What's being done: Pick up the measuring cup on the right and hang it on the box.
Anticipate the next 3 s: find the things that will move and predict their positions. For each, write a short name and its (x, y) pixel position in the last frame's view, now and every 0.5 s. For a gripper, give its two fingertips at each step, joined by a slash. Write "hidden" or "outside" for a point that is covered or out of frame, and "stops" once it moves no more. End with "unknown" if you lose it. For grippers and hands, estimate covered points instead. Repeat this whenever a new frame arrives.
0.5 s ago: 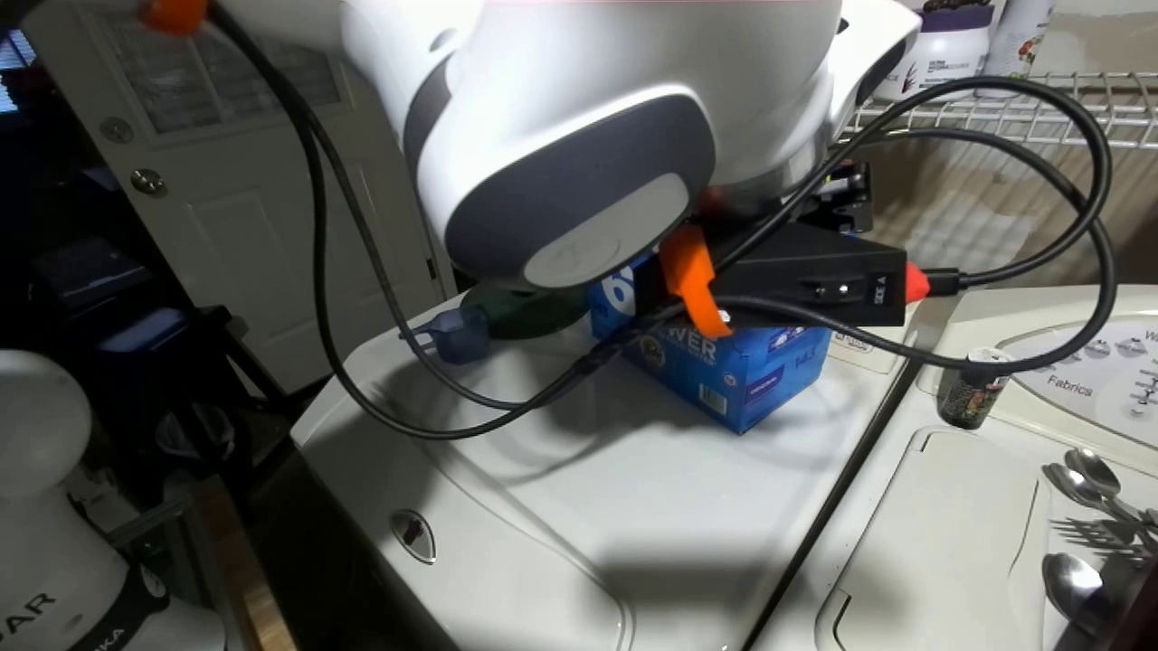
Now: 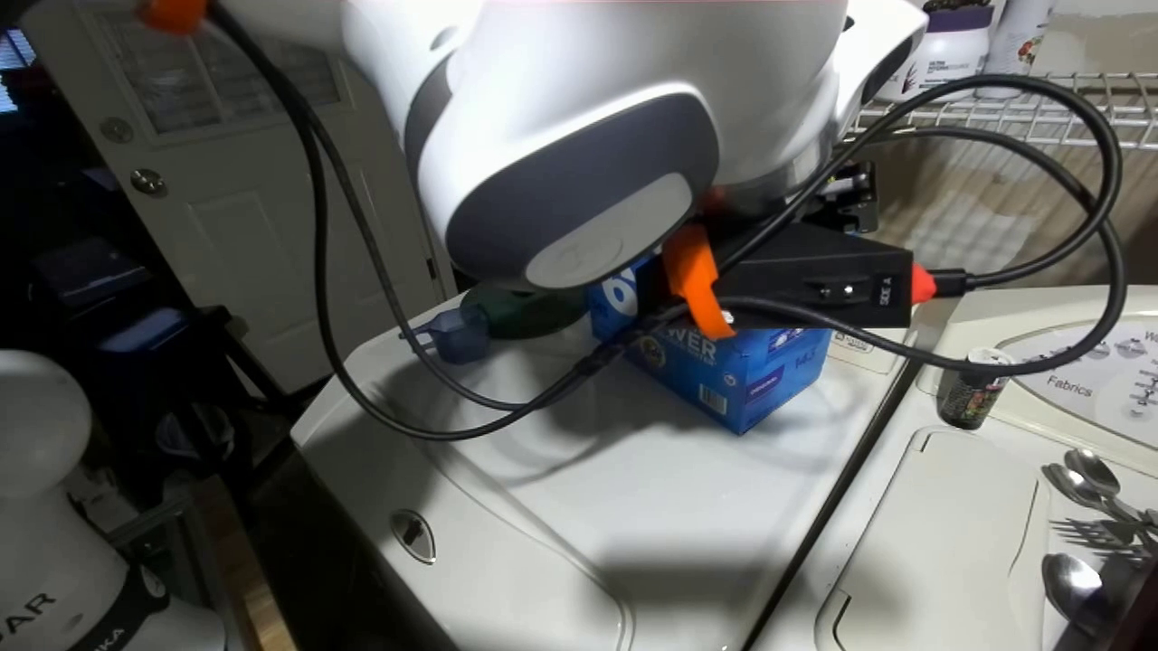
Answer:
gripper: (826, 246)/(719, 254) (829, 247)/(721, 255) (820, 250)/(710, 259) (816, 262)/(698, 273) (819, 264)/(689, 283) (813, 267)/(673, 289) (778, 260)/(645, 283)

